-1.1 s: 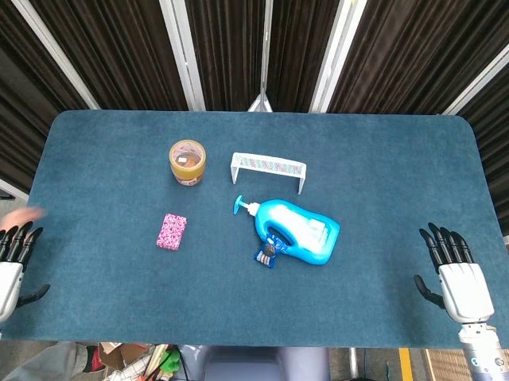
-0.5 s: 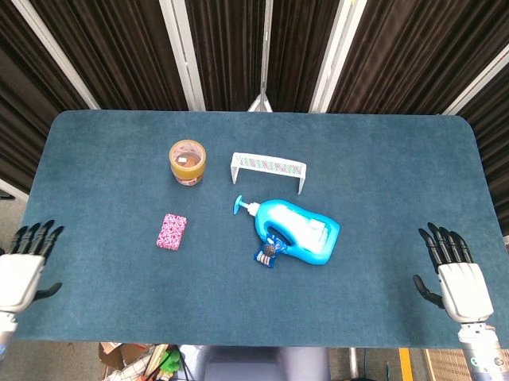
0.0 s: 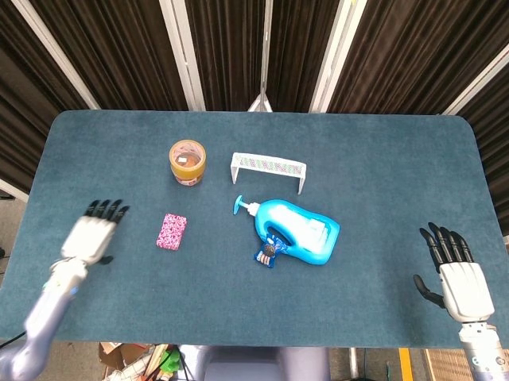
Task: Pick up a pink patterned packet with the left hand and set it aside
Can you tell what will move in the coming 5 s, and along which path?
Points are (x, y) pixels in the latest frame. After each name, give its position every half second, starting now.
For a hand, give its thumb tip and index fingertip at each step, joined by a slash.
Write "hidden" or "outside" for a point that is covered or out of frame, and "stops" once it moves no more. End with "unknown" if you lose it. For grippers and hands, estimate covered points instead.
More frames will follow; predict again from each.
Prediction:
pink patterned packet: (172, 232) (172, 232) (173, 233) (175, 231) (169, 243) (169, 245) (178, 260) (192, 266) (193, 268) (188, 266) (161, 268)
left robot hand: (112, 258)/(128, 206) (152, 252)/(169, 205) (163, 252)/(179, 214) (161, 249)/(178, 210) (155, 262)/(173, 222) (155, 264)/(175, 224) (163, 277)/(188, 241) (176, 282)/(204, 247) (179, 284)/(206, 248) (174, 281)/(201, 246) (146, 285)/(172, 248)

